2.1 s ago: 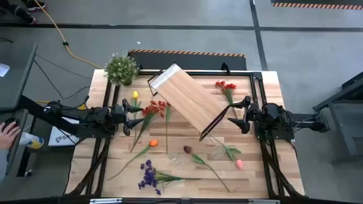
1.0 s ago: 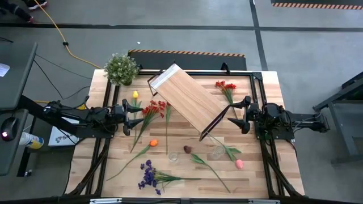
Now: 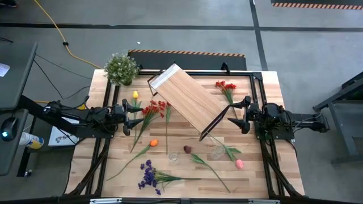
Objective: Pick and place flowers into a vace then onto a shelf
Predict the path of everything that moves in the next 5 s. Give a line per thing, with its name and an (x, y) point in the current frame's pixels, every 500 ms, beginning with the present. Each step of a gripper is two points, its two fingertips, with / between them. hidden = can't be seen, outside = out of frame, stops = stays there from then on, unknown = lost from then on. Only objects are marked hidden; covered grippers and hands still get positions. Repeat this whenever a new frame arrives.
robot's left gripper: (143, 110)/(144, 120) (143, 111)/(143, 119) (139, 106)/(136, 112) (134, 100)/(129, 105) (131, 96)/(125, 100) (129, 94)/(122, 98) (118, 87)/(110, 94) (115, 84)/(109, 91) (114, 83)/(108, 90) (116, 86)/(110, 93) (121, 88)/(116, 95)
robot's right gripper: (228, 118)/(229, 105) (228, 118)/(229, 105) (228, 118)/(229, 105) (228, 113)/(231, 100) (231, 112)/(232, 100) (252, 102)/(248, 89) (264, 100)/(258, 87) (278, 102)/(271, 86) (276, 99)/(271, 79) (267, 89)/(264, 67) (258, 80)/(258, 60)

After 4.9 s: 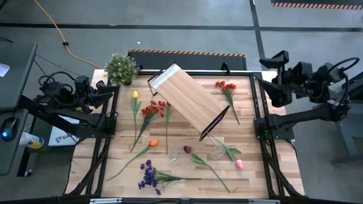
robot's left gripper: (119, 88)/(114, 95) (126, 86)/(125, 95) (129, 89)/(133, 97) (126, 92)/(131, 99) (124, 94)/(131, 100) (126, 95)/(133, 102) (127, 100)/(137, 107) (122, 108)/(133, 112) (122, 112)/(133, 114) (124, 115)/(134, 116) (125, 115)/(135, 115)
robot's right gripper: (258, 81)/(257, 61) (256, 80)/(257, 60) (252, 81)/(254, 62) (246, 73)/(253, 58) stops

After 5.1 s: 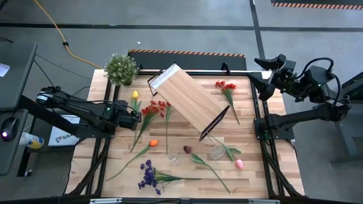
yellow tulip: (136, 110) (136, 110) (136, 110) (136, 110) (136, 110) (136, 110) (136, 111) (135, 111) (133, 111) (135, 107) (138, 96)
robot's left gripper: (126, 115)/(136, 115) (128, 114)/(138, 113) (128, 115)/(138, 114) (130, 116)/(140, 116) (130, 118)/(140, 118) (133, 119)/(138, 119) (133, 119)/(134, 119) (131, 119)/(132, 119) (129, 120)/(130, 120) (133, 116)/(134, 116) (138, 105)/(138, 105)

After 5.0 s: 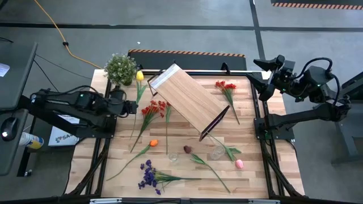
yellow tulip: (138, 96) (146, 89) (157, 94) (167, 106) (173, 120) (179, 131) (184, 133) (186, 135) (185, 133) stops
robot's left gripper: (138, 105)/(138, 105) (147, 102)/(147, 102) (156, 108)/(156, 108) (165, 119)/(165, 120) (171, 134)/(171, 136) (179, 143)/(179, 144) (182, 144)/(182, 145) (182, 143)/(183, 145) (182, 141)/(182, 143) (181, 140)/(181, 142) (183, 142)/(184, 144)
robot's right gripper: (245, 75)/(251, 61) (245, 75)/(251, 61) (244, 75)/(251, 61) (242, 81)/(248, 66) (242, 82)/(247, 68) (242, 85)/(245, 70) stops

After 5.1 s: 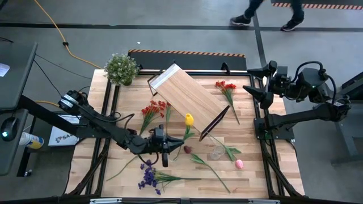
yellow tulip: (186, 131) (188, 133) (187, 134) (185, 136) (182, 137) (181, 138) (180, 137) (177, 139) stops
robot's left gripper: (183, 141)/(184, 144) (184, 143)/(184, 145) (182, 143)/(183, 146) (181, 145)/(182, 148) (179, 146)/(180, 148) (178, 147)/(179, 149) (177, 146)/(178, 149) (177, 145)/(179, 151) (174, 149)/(176, 157) (168, 150)/(169, 159) (159, 153)/(160, 161)

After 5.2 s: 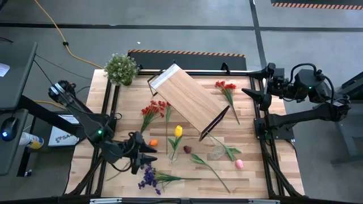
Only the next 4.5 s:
robot's left gripper: (156, 152)/(157, 160) (146, 154)/(148, 161) (135, 152)/(139, 159) (131, 154)/(135, 161) (130, 155)/(135, 162) (129, 154)/(134, 160) (131, 156)/(135, 163) stops

